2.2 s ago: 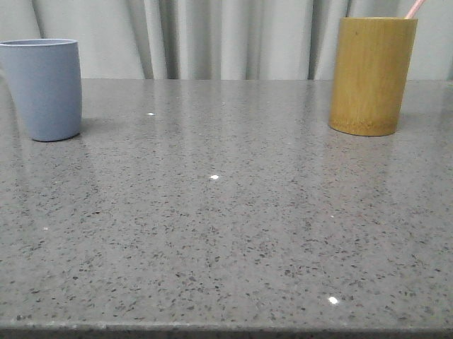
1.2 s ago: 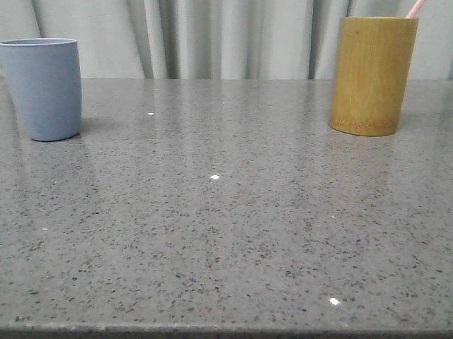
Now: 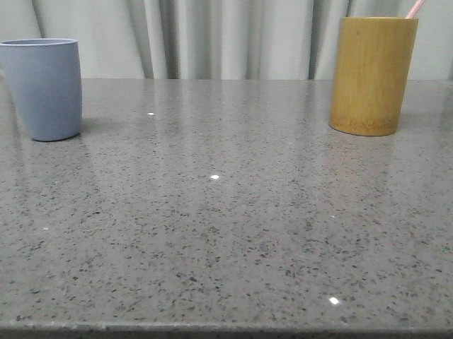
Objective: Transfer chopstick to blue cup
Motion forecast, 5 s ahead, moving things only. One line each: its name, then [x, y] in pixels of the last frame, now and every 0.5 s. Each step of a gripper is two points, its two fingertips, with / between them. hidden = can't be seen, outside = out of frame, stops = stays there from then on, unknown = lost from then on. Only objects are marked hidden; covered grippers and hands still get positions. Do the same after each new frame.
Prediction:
blue cup: [45, 90] [45, 90] [45, 90] [45, 90] [43, 89] [75, 73] [158, 35] [197, 87] [201, 88] stops
left gripper: outside outside outside outside [31, 45]/[1, 51] [18, 57]/[1, 60] outside [175, 57]/[159, 60] [180, 57]/[163, 61] [185, 27]/[149, 33] [189, 3]/[137, 11]

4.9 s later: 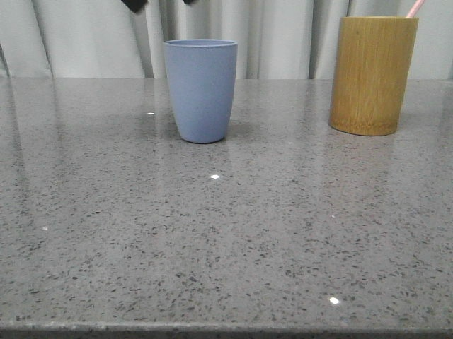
pink chopstick: [398, 38] [398, 38] [398, 38] [398, 38] [398, 38] [398, 38] [398, 38] [398, 38] [400, 37] [381, 12] hidden

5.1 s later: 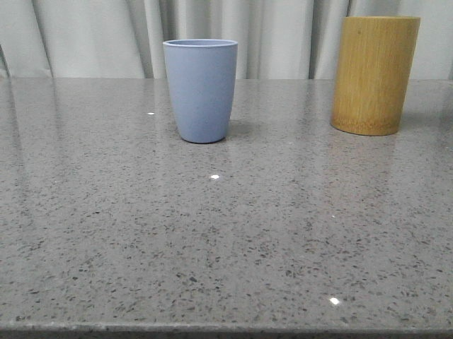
pink chopstick: hidden hidden [212, 23] [215, 47] [202, 48] stops

